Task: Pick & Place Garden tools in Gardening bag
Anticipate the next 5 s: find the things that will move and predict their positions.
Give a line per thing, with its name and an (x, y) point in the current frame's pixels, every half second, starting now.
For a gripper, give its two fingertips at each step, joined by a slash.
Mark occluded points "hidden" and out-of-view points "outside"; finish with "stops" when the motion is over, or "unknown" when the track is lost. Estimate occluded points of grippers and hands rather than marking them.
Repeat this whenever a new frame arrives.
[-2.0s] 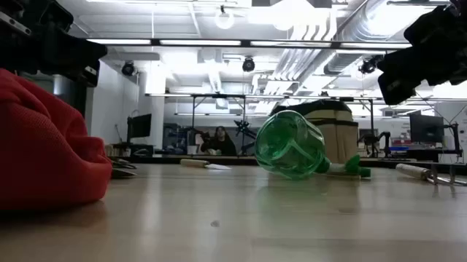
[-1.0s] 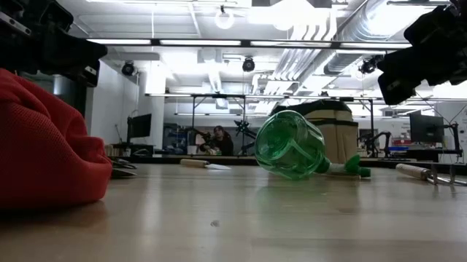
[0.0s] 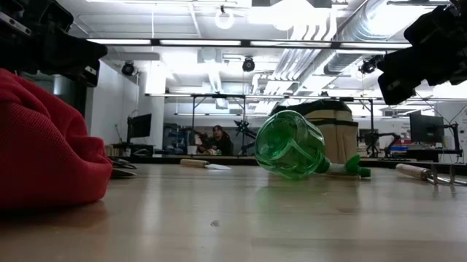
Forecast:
robot's left gripper: (106, 58)/(106, 58) (106, 58)/(106, 58) (107, 41)/(107, 41) (115, 30)/(115, 30) (106, 58)/(106, 58) (84, 83)/(84, 83) (51, 124)/(48, 120) (14, 136)/(4, 126) (8, 140)/outside (23, 142)/(1, 137) (12, 167)/outside

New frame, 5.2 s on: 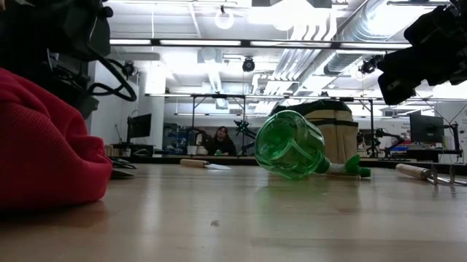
wide wooden-handled trowel: (83, 172) (83, 172) (102, 101) (170, 47) (230, 34) (258, 29) (267, 22) stops
robot's left gripper: (12, 172)/outside outside (3, 105)/outside (138, 46)/(139, 36) (207, 28)/(210, 18) (243, 21)/(245, 12) (250, 5)/outside (251, 7)/outside stops
robot's right gripper: (385, 61)/(380, 66) (385, 61)/(380, 66) (383, 63)/(378, 67) (368, 67)/(365, 72) (374, 28)/(371, 35) outside outside outside (272, 9)/outside (261, 29)/(259, 15) (257, 20)/(256, 13)

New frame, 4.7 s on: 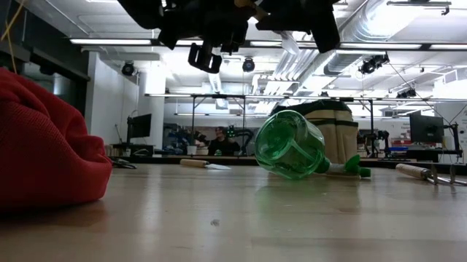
wide wooden-handled trowel: (269, 23) (270, 23) (275, 28) (294, 30) (306, 37) (302, 52) (302, 64) (301, 75) (304, 84) (308, 92) (312, 99)
robot's left gripper: (252, 8)/outside (252, 9)/(255, 0) (256, 18)/outside (244, 9)/outside (231, 10)/outside (227, 8)/outside (229, 11)/outside (232, 17)/(227, 1) (234, 25)/(232, 11) stops
robot's right gripper: (258, 23)/(257, 11) (257, 20)/(256, 15) (260, 24)/(260, 20) (278, 17)/(282, 18) (304, 16)/(310, 17) (294, 45)/(299, 45) (289, 62)/(295, 62) (292, 68)/(297, 67) (296, 75)/(301, 74) (302, 82)/(307, 80) (302, 89)/(308, 86)

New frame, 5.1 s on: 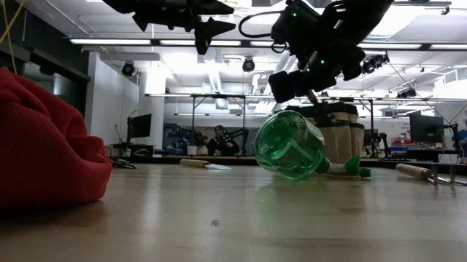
wide wooden-handled trowel: (313, 100) (314, 101) (318, 100) (319, 100) (321, 100) (324, 101) (326, 101) (328, 100) (331, 113) stops
robot's right gripper: (301, 89)/(308, 87) (299, 89)/(312, 84) (302, 78)/(315, 75) (305, 72)/(317, 69) (305, 73)/(310, 72) (312, 76)/(317, 75) (311, 75)/(320, 74) (313, 62)/(323, 62) (309, 64)/(319, 66) (316, 58)/(316, 58) (317, 72)/(317, 72)

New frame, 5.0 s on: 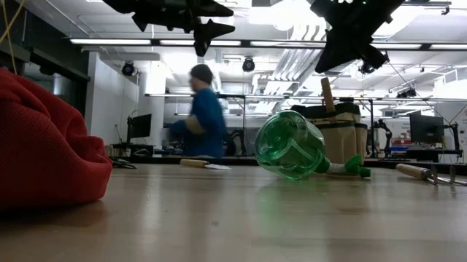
wide wooden-handled trowel: (331, 113) (331, 113) (331, 114) (331, 118) (330, 122) stops
robot's left gripper: (233, 28)/(232, 14) (233, 28)/(231, 14) (233, 29)/(232, 14) (233, 29)/(232, 14) (233, 29)/(231, 14) (233, 29)/(231, 15) (205, 83)/(209, 77) (194, 112)/(194, 111) (185, 131)/(178, 136) (196, 144)/(185, 150) (203, 158)/(193, 162)
robot's right gripper: (317, 72)/(317, 72) (335, 84)/(335, 84) (329, 100)/(329, 100) (329, 99)/(329, 99) (330, 103)/(330, 103) (331, 82)/(331, 82) (356, 61)/(356, 61) (376, 60)/(376, 60) (379, 59)/(381, 66) stops

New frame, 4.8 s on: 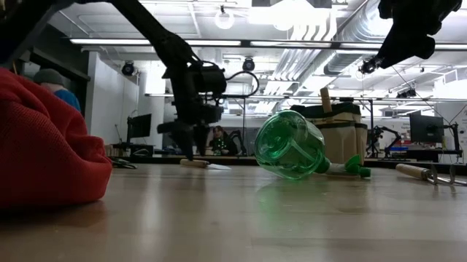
narrow wooden-handled trowel: (205, 164) (205, 164) (202, 164) (222, 119) (242, 73) (275, 27) (287, 5) hidden hidden hidden hidden
robot's left gripper: (201, 154)/(191, 158) (201, 164)/(193, 168) (194, 170)/(191, 171) (193, 150)/(193, 148) (239, 73)/(241, 69) (279, 25)/(280, 20) outside outside outside outside outside
robot's right gripper: (379, 58)/(381, 67) (379, 57)/(381, 67) (379, 57)/(382, 67) (376, 49)/(379, 61) outside/(330, 16) outside/(295, 16) outside/(293, 9) outside outside outside outside

